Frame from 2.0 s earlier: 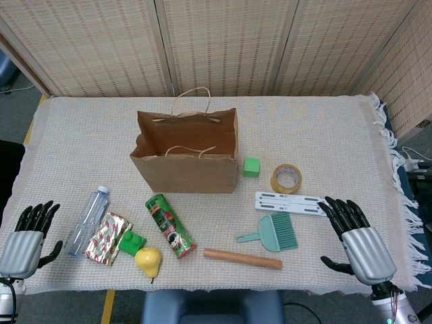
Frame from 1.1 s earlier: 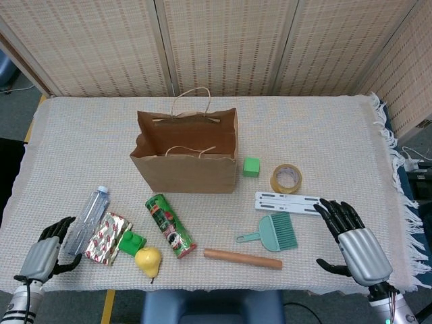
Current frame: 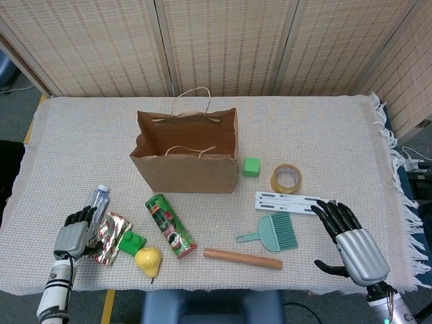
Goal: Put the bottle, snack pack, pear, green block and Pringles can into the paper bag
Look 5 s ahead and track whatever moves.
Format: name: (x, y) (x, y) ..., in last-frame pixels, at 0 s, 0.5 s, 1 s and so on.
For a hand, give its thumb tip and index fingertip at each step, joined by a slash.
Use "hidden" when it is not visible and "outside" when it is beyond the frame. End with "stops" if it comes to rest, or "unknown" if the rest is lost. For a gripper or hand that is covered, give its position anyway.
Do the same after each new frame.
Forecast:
clear plastic bottle: (88, 220) (88, 215) (88, 214) (86, 215) (85, 216) (84, 215) (79, 211) (67, 198) (57, 180) (85, 141) (130, 109)
left robot hand: (101, 242)/(97, 207) (95, 234)/(91, 199) (90, 237)/(84, 201) (86, 239)/(79, 204) (85, 240)/(77, 205) (84, 238)/(78, 206) (78, 231)/(73, 203) (66, 216)/(59, 190) (57, 195)/(48, 172) (85, 158)/(81, 143) (128, 129)/(127, 114)

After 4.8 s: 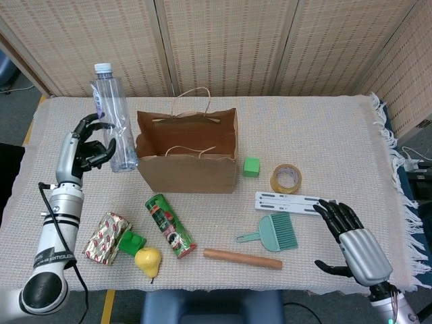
clear plastic bottle: (115, 120) (151, 93) (188, 138) (214, 157) (221, 158) stops
left robot hand: (113, 139)/(113, 126) (150, 113)/(149, 98) (175, 137)/(168, 105) (163, 151)/(154, 109) (123, 184)/(121, 142) (95, 235)/(113, 205) (90, 253)/(112, 227) (85, 259)/(106, 232) (90, 262)/(111, 235) (103, 258)/(121, 232) (101, 242)/(112, 224)
right robot hand: (315, 262)/(313, 206) (316, 260)/(315, 203) (315, 260)/(314, 204) (314, 262)/(312, 206) (313, 264)/(310, 208) (312, 266)/(308, 210) stops

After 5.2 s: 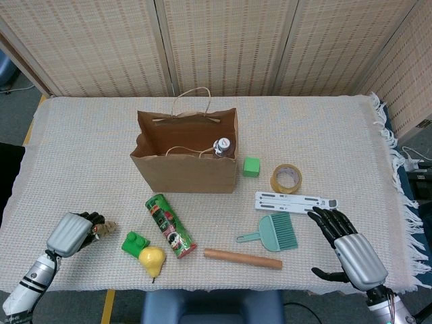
foil snack pack: (95, 231) (67, 177) (117, 146) (175, 131) (182, 131) (199, 154) (200, 162) stops
left robot hand: (96, 235)/(104, 220) (61, 181)/(65, 167) (105, 146)/(115, 132) (163, 128)/(173, 116) (172, 128)/(182, 117) (185, 143)/(184, 103) (139, 141)/(138, 108) (85, 182)/(89, 153) (81, 251)/(98, 220) (103, 285)/(127, 257) (126, 286)/(149, 259)

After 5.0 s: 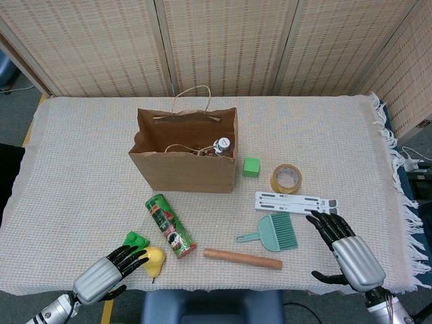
yellow pear: (152, 261) (152, 261) (153, 263) (155, 266) (154, 261) (153, 235) (145, 166) (171, 136) (192, 138) (197, 156) hidden
green studded toy block: (135, 244) (135, 244) (133, 246) (127, 250) (124, 254) stops
left robot hand: (126, 286)/(149, 259) (142, 288)/(167, 262) (149, 282)/(172, 257) (148, 277)/(169, 255) (147, 271)/(166, 248) (147, 247)/(163, 221) (147, 181)/(150, 148) (174, 153)/(174, 117) (191, 147)/(195, 110) (189, 146)/(192, 105) (154, 158)/(158, 122)

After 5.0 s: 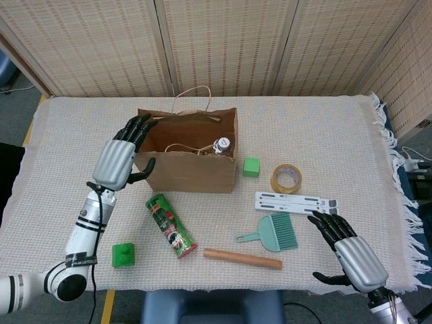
green studded toy block: (124, 254) (124, 254) (124, 254) (124, 254) (123, 254) (121, 245) (113, 218) (112, 162) (156, 141) (179, 139) (198, 153)
left robot hand: (154, 158)/(158, 122) (113, 211)/(126, 180) (108, 259)/(128, 228) (111, 276)/(134, 245) (115, 272)/(137, 242) (113, 260)/(131, 231) (109, 233)/(118, 204) (112, 178)/(107, 143) (155, 157)/(152, 121) (177, 155)/(178, 120) (175, 159)/(175, 121)

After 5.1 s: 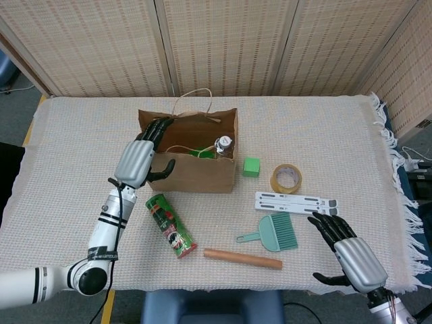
green Pringles can: (171, 226) (171, 226) (171, 226) (171, 226) (172, 225) (174, 221) (172, 217) (154, 214) (132, 179) (118, 125) (149, 122)
left robot hand: (173, 159)/(173, 120) (132, 176)/(137, 156) (112, 215)/(125, 207) (145, 251)/(171, 236) (174, 251)/(200, 242) (178, 241)/(204, 230) (177, 233)/(199, 222) (162, 232)/(180, 219) (141, 194)/(143, 175) (126, 135)/(101, 108) (157, 134)/(132, 107)

